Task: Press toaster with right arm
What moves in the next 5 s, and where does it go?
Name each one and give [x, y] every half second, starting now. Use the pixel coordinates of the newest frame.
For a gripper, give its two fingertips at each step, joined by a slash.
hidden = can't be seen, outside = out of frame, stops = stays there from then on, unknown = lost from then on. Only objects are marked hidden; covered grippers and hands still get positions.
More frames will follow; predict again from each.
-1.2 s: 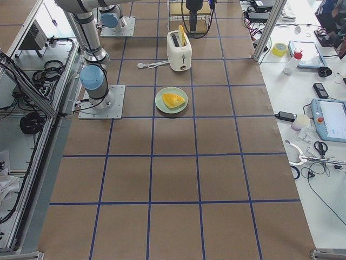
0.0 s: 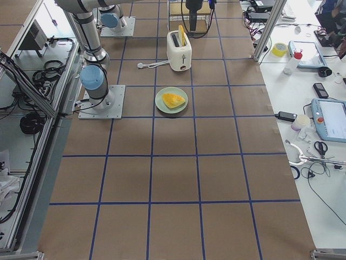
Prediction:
black robot gripper: [192, 31]/[194, 31] [191, 33]/[194, 33] [191, 35]/[193, 35] [189, 41]/[191, 41] [185, 50]/[187, 50] [184, 53]/[187, 53] [184, 56]/[186, 56] [184, 57]/[186, 57] [184, 58]/[186, 58] [184, 59]/[186, 59] [183, 63]/[186, 63]

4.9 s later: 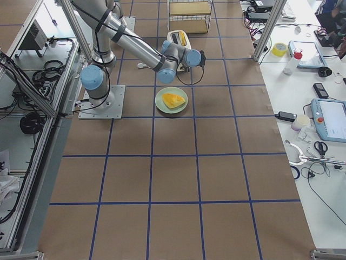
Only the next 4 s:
black robot gripper: [183, 63]/[185, 63] [184, 60]/[186, 60] [185, 57]/[187, 57] [187, 51]/[189, 51] [190, 45]/[192, 45] [192, 39]/[195, 39] stops

